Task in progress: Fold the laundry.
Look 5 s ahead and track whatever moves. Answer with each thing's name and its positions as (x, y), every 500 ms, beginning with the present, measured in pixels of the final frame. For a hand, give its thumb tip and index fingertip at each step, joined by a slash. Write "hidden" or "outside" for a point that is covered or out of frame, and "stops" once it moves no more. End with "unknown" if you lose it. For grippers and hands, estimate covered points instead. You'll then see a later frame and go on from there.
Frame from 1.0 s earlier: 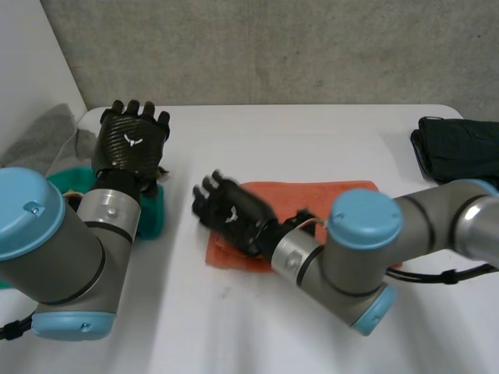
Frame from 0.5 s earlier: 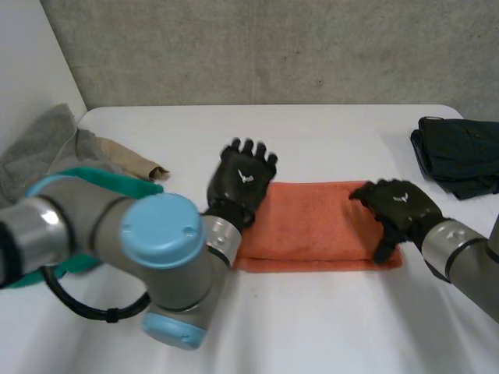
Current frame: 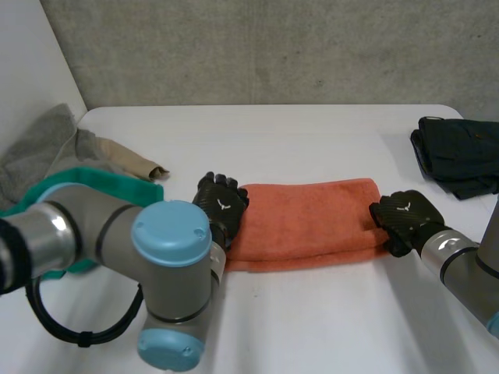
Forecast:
orange towel: (300, 224) (267, 230) (267, 230) (267, 230) (267, 230) (262, 220) (262, 206) (411, 94) (465, 125) (472, 139) (472, 139)
left robot hand: (232, 237)/(243, 192) (167, 219)/(181, 138) (228, 242)/(239, 173) (239, 211)/(266, 134) (267, 227)/(321, 143) (262, 219)/(319, 139) (250, 203)/(304, 122) (233, 178)/(279, 92) (243, 188)/(288, 104) (243, 178)/(284, 88) (96, 180)/(111, 134)
right robot hand: (387, 246)/(373, 208) (232, 220)/(224, 192) (291, 241)/(272, 187) (303, 245)/(274, 181) (291, 285)/(277, 205) (282, 249)/(267, 199) (284, 228)/(262, 190) (428, 102)/(420, 63) outside outside (395, 181)/(375, 108)

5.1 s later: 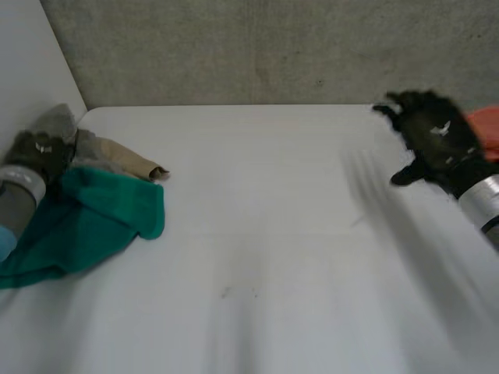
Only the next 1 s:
green cloth: (76, 224) (140, 232) (204, 240)
left robot hand: (59, 181)/(69, 146) (105, 190)/(122, 142) (151, 200)/(175, 137)
right robot hand: (395, 181)/(375, 108) (387, 208)/(363, 138) (380, 236)/(351, 169)

